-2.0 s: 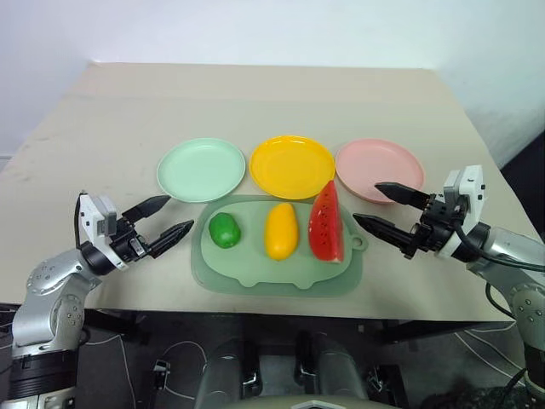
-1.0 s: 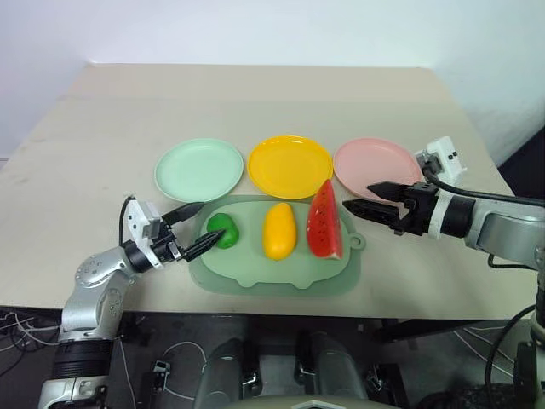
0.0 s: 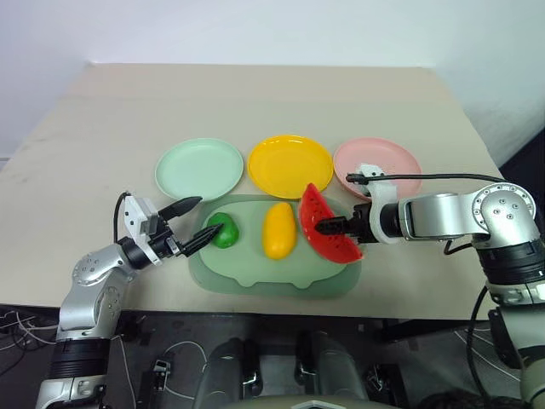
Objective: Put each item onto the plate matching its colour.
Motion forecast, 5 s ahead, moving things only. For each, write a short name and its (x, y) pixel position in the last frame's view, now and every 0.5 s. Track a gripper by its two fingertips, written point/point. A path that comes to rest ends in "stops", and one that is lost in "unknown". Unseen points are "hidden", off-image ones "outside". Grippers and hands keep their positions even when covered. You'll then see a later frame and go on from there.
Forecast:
red watermelon slice: (327, 228) (339, 222) (376, 158) (382, 156) (378, 152) stops
yellow mango: (279, 231) (279, 231) (279, 231) (277, 231) (277, 231) (278, 231) (272, 231) (270, 229) (267, 225) (274, 197) (291, 143)
left gripper: (203, 198)/(223, 223) (200, 197)/(221, 223) (194, 197)/(216, 222) (192, 198)/(216, 223) (190, 197)/(213, 222) (193, 190)/(216, 216) (189, 205)/(209, 235) (184, 203)/(205, 233) (183, 201)/(205, 230) (181, 198)/(204, 227) (180, 196)/(203, 225)
right gripper: (322, 226)/(314, 227) (335, 223)/(329, 226) (373, 162)/(367, 164) (372, 157)/(366, 163) (397, 139)/(381, 141) (324, 171)/(309, 173) (291, 209)/(283, 209) (265, 217)/(255, 221) (268, 222)/(257, 238) (276, 197)/(265, 212) (291, 146)/(280, 159)

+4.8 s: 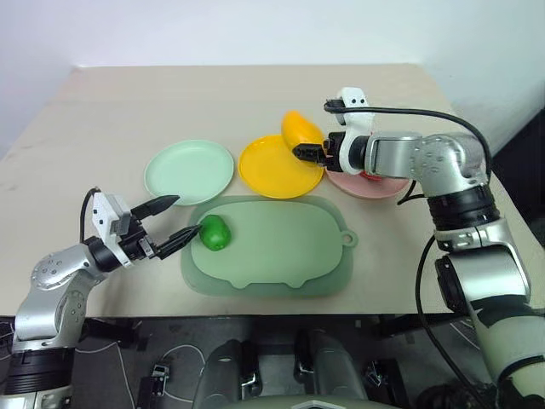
yellow mango: (303, 135) (272, 157) (272, 161) (274, 161) (276, 161) (279, 161) stops
green lime: (215, 233) (215, 233) (214, 233) (216, 232) (218, 231) (221, 230) (223, 232) (228, 235) (214, 215) (199, 179) (200, 161)
left gripper: (180, 197)/(203, 225) (181, 195)/(204, 224) (181, 195)/(204, 225) (184, 197)/(208, 223) (186, 199)/(211, 222) (198, 199)/(222, 219) (209, 206)/(230, 227) (220, 217)/(239, 236) (209, 203)/(226, 216) (192, 170)/(211, 178) (194, 157)/(218, 165)
right gripper: (303, 139)/(292, 151) (272, 157)/(261, 170) (283, 141)/(257, 151) (291, 158)/(267, 177) (299, 175)/(277, 203) (304, 176)/(282, 205) (308, 172)/(285, 201) (311, 169)/(288, 197) stops

